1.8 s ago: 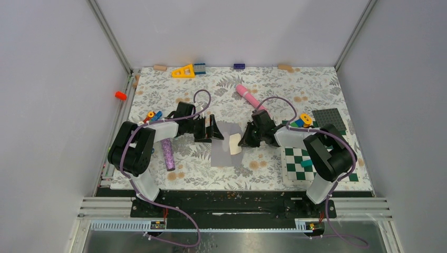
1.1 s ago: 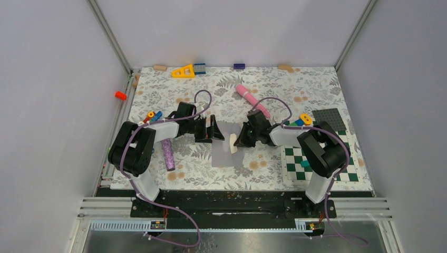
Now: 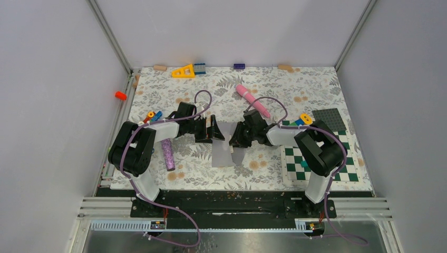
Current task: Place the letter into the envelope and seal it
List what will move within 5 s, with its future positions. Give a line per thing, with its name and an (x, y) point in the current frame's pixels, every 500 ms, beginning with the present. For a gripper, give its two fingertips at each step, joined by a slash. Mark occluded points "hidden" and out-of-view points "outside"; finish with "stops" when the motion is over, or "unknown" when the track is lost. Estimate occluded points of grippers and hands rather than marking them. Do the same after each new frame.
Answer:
robot's left gripper: (213, 142)/(225, 139) (213, 142)/(225, 139) (213, 142)/(225, 139) (212, 139)/(224, 136) (206, 121)/(218, 122) (181, 102)/(198, 110) (170, 115)/(187, 124) (168, 122)/(181, 129) (170, 128)/(179, 133) (171, 130)/(178, 134) (172, 132)/(177, 135)
robot's right gripper: (229, 144)/(232, 145) (233, 145)/(234, 146) (232, 144)/(234, 144) (232, 133)/(239, 132) (239, 135)/(251, 127) (242, 136)/(254, 125) stops

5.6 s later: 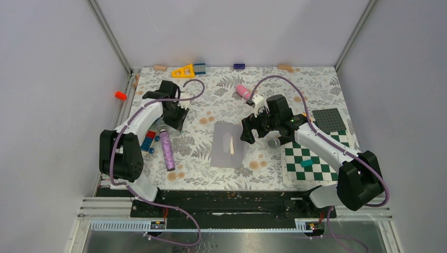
green and white glue stick: hidden (198, 113) (215, 104) (229, 104) (231, 106) (232, 108) stops
robot's left gripper: (178, 129)/(181, 130) (196, 113)/(198, 114) (212, 104)/(214, 105) (224, 104)/(225, 104) (225, 106)/(226, 106) (227, 107)/(228, 107) (231, 110)/(231, 111) (230, 110)/(232, 111) (218, 105)/(224, 107) (220, 105)/(225, 108) (225, 109)/(228, 111)
robot's right gripper: (241, 138)/(253, 128) (241, 134)/(252, 125) (242, 121)/(248, 117) (242, 106)/(242, 107) (242, 107)/(243, 108) (238, 108)/(238, 108) stops

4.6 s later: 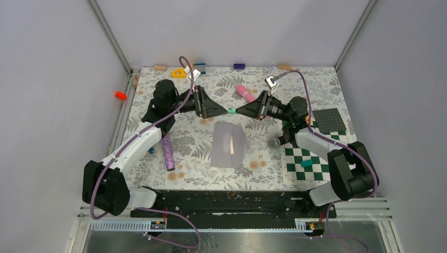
green and white glue stick: (232, 111) (232, 111) (233, 111) (233, 111) (236, 108) (242, 103) (246, 101) (247, 101) (247, 103) (248, 108) (248, 113)
white glue stick cap: hidden hidden (224, 110) (224, 110) (220, 106) (207, 103) hidden (187, 134) stops
robot's left gripper: (223, 107)/(227, 110) (225, 109)/(228, 110) (226, 109)/(227, 110) (225, 109)/(226, 109) (217, 103)/(218, 104) (202, 102)/(204, 103) (188, 123)/(191, 124) (186, 133)/(189, 135) (185, 133)/(192, 136) (184, 121)/(201, 128) (200, 97)/(212, 114)
robot's right gripper: (236, 109)/(236, 109) (236, 109)/(236, 110) (236, 109)/(236, 110) (237, 109)/(236, 109) (239, 107)/(239, 107) (248, 101)/(248, 102) (252, 100)/(252, 100) (252, 100)/(252, 100) (252, 100)/(252, 100) (253, 100)/(253, 100) (252, 111)/(252, 111)

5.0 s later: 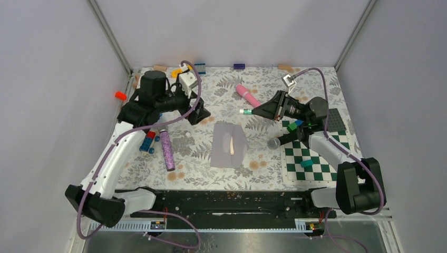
green and white glue stick: (248, 112) (248, 121) (248, 124) (249, 126) hidden hidden hidden (246, 125) (247, 126) (247, 128) (247, 132)
robot's left gripper: (199, 96)/(211, 113) (221, 112)/(227, 134) (232, 112)/(237, 135) (240, 112)/(244, 133) (243, 122)/(245, 142) (247, 124)/(250, 142) (247, 127)/(249, 138) (244, 125)/(245, 131) (245, 126)/(246, 131) (245, 127)/(246, 130) (240, 132)/(240, 135)
robot's right gripper: (252, 110)/(252, 110) (252, 122)/(253, 121) (252, 125)/(252, 123) (252, 124)/(252, 123) (252, 123)/(252, 122) (249, 126)/(249, 124) (249, 125)/(249, 124) (250, 123)/(250, 122) (251, 124)/(250, 123) (250, 125)/(250, 123) (254, 117)/(252, 118)

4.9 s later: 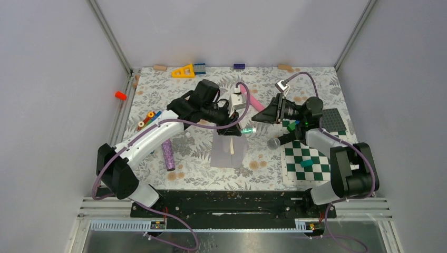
green and white glue stick: (248, 131) (245, 139) (244, 144) (246, 146) (247, 147) (245, 143) (242, 137) (243, 137) (245, 146) (245, 148) (245, 151)
robot's left gripper: (241, 131)/(242, 134) (239, 139)/(240, 142) (239, 146)/(239, 148) (241, 146)/(241, 148) (241, 146)/(241, 148) (239, 144)/(239, 147) (237, 139)/(237, 142) (238, 137)/(238, 141) (240, 149)/(240, 151) stops
robot's right gripper: (253, 117)/(252, 118) (255, 129)/(259, 113) (257, 147)/(259, 126) (253, 153)/(253, 138) (252, 149)/(252, 144) (250, 145)/(250, 141) (247, 135)/(247, 132) (248, 136)/(250, 128) (253, 148)/(253, 129) (254, 153)/(252, 140) (252, 157)/(251, 146)

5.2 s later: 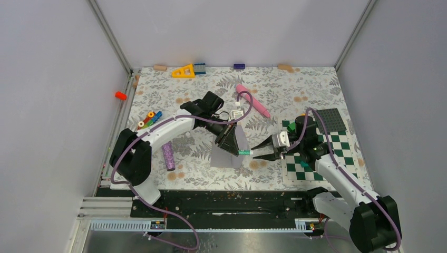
robot's left gripper: (239, 152)/(239, 154) (239, 152)/(239, 154) (239, 152)/(239, 153) (237, 146)/(238, 148) (235, 144)/(235, 147) (238, 146)/(238, 149) (240, 153)/(240, 155) (240, 154)/(240, 156) (240, 155)/(240, 156) (238, 153)/(238, 155) (235, 147)/(235, 150)
robot's right gripper: (252, 157)/(251, 150) (251, 155)/(250, 146) (250, 152)/(249, 148) (248, 146)/(248, 143) (244, 138)/(244, 138) (250, 146)/(250, 133) (255, 158)/(253, 142) (253, 159)/(251, 145) (252, 154)/(251, 149) (250, 154)/(249, 150) (246, 146)/(246, 144)

